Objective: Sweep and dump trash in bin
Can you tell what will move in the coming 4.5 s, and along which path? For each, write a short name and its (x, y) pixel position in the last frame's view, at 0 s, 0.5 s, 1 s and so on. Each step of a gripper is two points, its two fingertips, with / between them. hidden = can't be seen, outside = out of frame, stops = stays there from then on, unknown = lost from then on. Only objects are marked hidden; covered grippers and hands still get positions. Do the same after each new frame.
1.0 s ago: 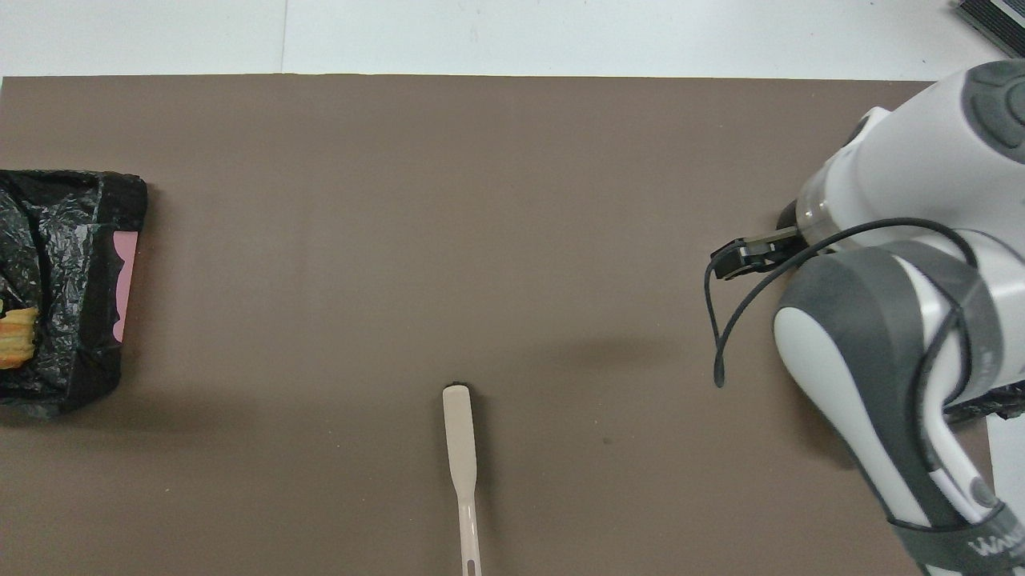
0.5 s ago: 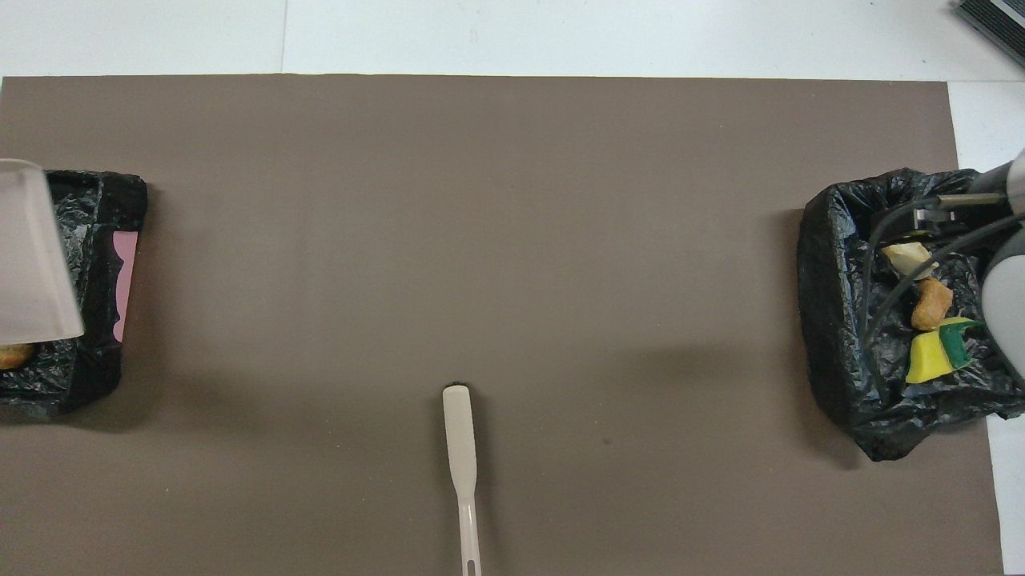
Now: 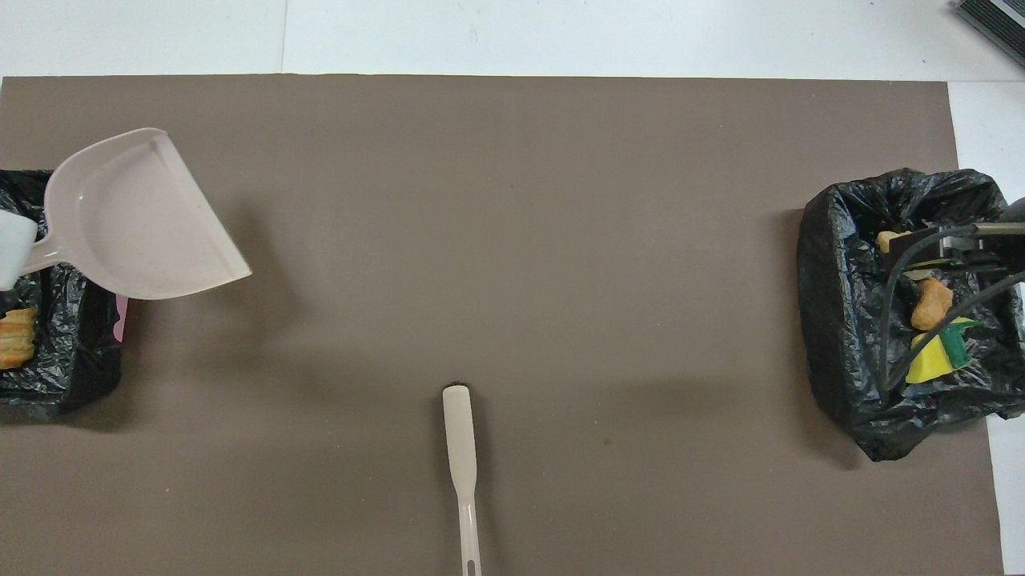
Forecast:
beige dustpan: (130, 222) (253, 172) (287, 161) (402, 169) (454, 198) (458, 209) stops
robot's left gripper: (53, 281)/(35, 260) (216, 259)/(192, 249) (388, 251)/(366, 248) (444, 252)/(422, 252) (463, 275)/(442, 275) (460, 271)/(408, 273) (341, 252)/(267, 253) (150, 265)/(60, 260) (37, 285)/outside (45, 282)/outside

